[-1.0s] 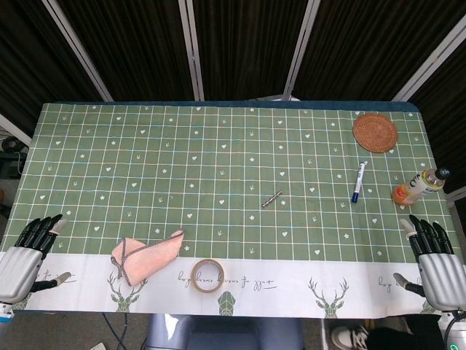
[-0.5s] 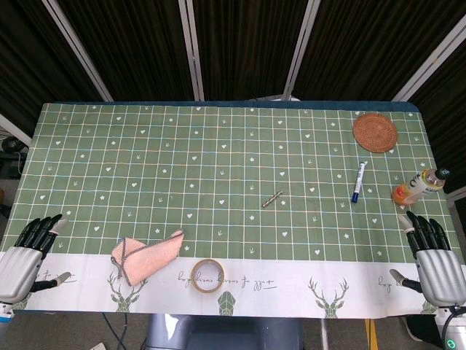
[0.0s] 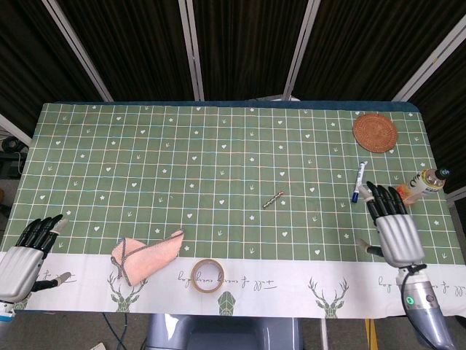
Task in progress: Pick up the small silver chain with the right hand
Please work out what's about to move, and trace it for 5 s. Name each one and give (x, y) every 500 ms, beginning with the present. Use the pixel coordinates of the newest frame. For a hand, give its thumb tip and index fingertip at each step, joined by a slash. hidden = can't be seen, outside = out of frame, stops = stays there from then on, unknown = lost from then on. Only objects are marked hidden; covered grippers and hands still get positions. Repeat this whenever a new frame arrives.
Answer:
right robot hand: (358, 240)/(360, 187) (312, 217)/(309, 167) (297, 216)/(294, 169) (286, 212)/(283, 168) (279, 210)/(278, 166) (275, 209)/(275, 166) (270, 208)/(269, 166) (265, 204)/(265, 162) (268, 201)/(271, 165) (282, 202)/(281, 176) (282, 202)/(281, 185)

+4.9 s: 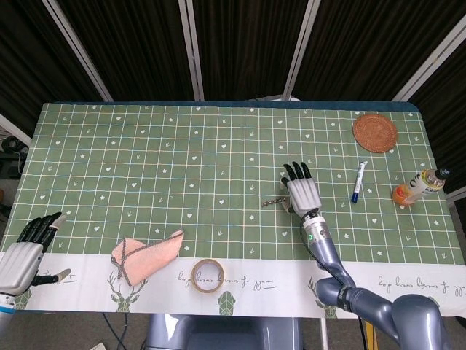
small silver chain: (274, 202) (274, 202) (274, 202) (273, 202) (276, 198) (285, 190) (295, 188) (308, 190) hidden hidden hidden
right robot hand: (282, 202)/(281, 184) (282, 202)/(281, 187) (282, 203)/(280, 193) (281, 204)/(280, 196) (284, 200)/(283, 194) (291, 194)/(289, 190) (301, 192)/(298, 187) (311, 194)/(308, 189) (317, 202)/(314, 198) (319, 210)/(316, 206) (325, 211)/(322, 207)

